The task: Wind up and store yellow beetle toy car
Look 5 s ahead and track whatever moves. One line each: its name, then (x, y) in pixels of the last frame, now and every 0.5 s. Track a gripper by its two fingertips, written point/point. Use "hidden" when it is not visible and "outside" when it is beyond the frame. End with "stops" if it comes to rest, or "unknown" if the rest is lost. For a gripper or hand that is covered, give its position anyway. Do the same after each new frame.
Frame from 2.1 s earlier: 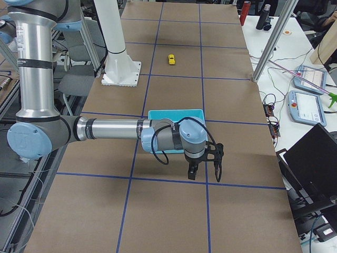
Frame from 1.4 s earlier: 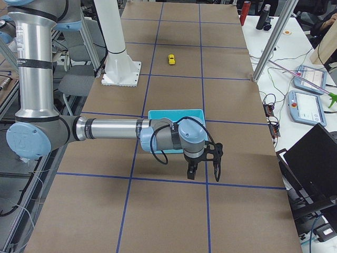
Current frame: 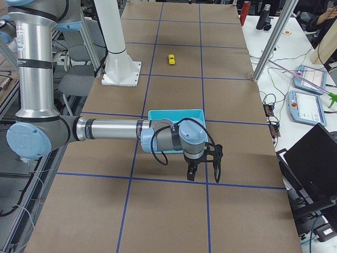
robot's left gripper: (195, 1)/(191, 5) (197, 17)/(190, 19) (187, 38)/(177, 40) (179, 49)/(168, 50) (179, 53)/(168, 52) (179, 56)/(168, 56) (177, 58)/(168, 58) (176, 59)/(168, 59) stops
robot's right gripper: (196, 158)/(192, 177) (193, 160)/(189, 179) (191, 161)/(187, 179) (189, 159)/(188, 177) (185, 161)/(185, 180) stops

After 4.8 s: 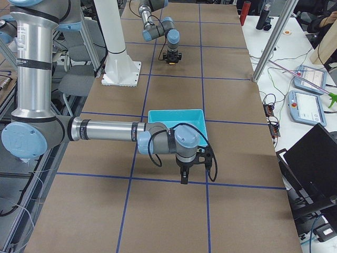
yellow beetle toy car: (172, 59) (171, 58) (174, 54) (183, 45) (190, 38) (190, 40) (191, 42) stops
robot's left gripper: (177, 62)/(167, 62) (174, 62)/(168, 62) (177, 56)/(171, 57) (188, 46)/(182, 46) (193, 41)/(187, 41) (193, 43)/(188, 43) (194, 45)/(189, 45) stops

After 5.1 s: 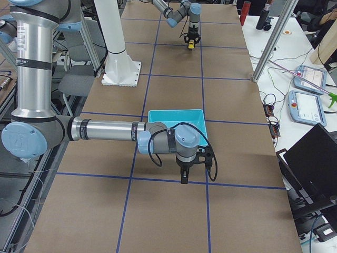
yellow beetle toy car: (191, 44) (190, 44) (190, 43) (189, 42) (188, 40) (187, 39) (187, 38) (186, 36) (186, 35) (186, 36) (185, 42)
robot's left gripper: (194, 48)/(189, 47) (193, 48)/(188, 47) (193, 47)/(187, 47) (192, 46)/(187, 45) (191, 44)/(186, 43) (190, 43)/(185, 42) (190, 41)/(184, 41) (189, 40)/(184, 40) (189, 39)/(184, 38) (189, 39)/(184, 38) (191, 38)/(183, 37)

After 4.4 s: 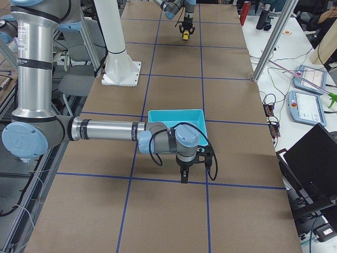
yellow beetle toy car: (186, 35) (185, 41) (183, 52) (179, 74) (175, 97) (173, 106) (173, 109) stops
robot's left gripper: (189, 39)/(184, 38) (190, 38)/(183, 37) (193, 37)/(183, 35) (195, 33)/(186, 33) (201, 20)/(193, 23) (203, 6)/(199, 11) outside/(200, 3) outside outside outside outside
robot's right gripper: (184, 161)/(184, 180) (184, 162)/(184, 180) (184, 162)/(183, 180) (184, 162)/(183, 180) (187, 158)/(186, 176) (199, 134)/(200, 151) (193, 95)/(199, 108) (173, 70)/(184, 79) (170, 80)/(184, 83) (172, 96)/(186, 98) (166, 102)/(180, 104)

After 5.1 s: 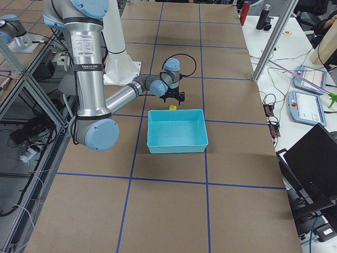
yellow beetle toy car: (173, 111) (173, 111) (173, 111) (172, 111) (172, 111) (174, 106) (180, 90) (180, 101) (180, 113) (180, 125) (179, 129)
robot's right gripper: (166, 102)/(179, 104) (165, 105)/(178, 107) (164, 106)/(177, 108) (165, 108)/(178, 110) (165, 109)/(178, 111) (169, 110)/(175, 111) (177, 90)/(184, 91) (180, 80)/(188, 81) (175, 101)/(183, 101) (175, 122)/(182, 123) (177, 132)/(184, 133)

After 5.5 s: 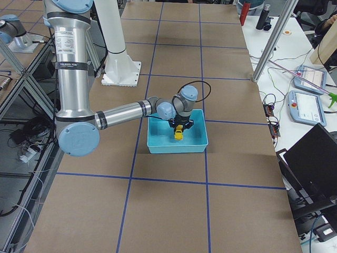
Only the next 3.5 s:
robot's right gripper: (175, 131)/(182, 131) (171, 129)/(185, 130) (182, 124)/(197, 129) (209, 118)/(218, 132) (210, 145)/(212, 163) (189, 155)/(188, 174) (185, 157)/(184, 176) (185, 156)/(185, 175)

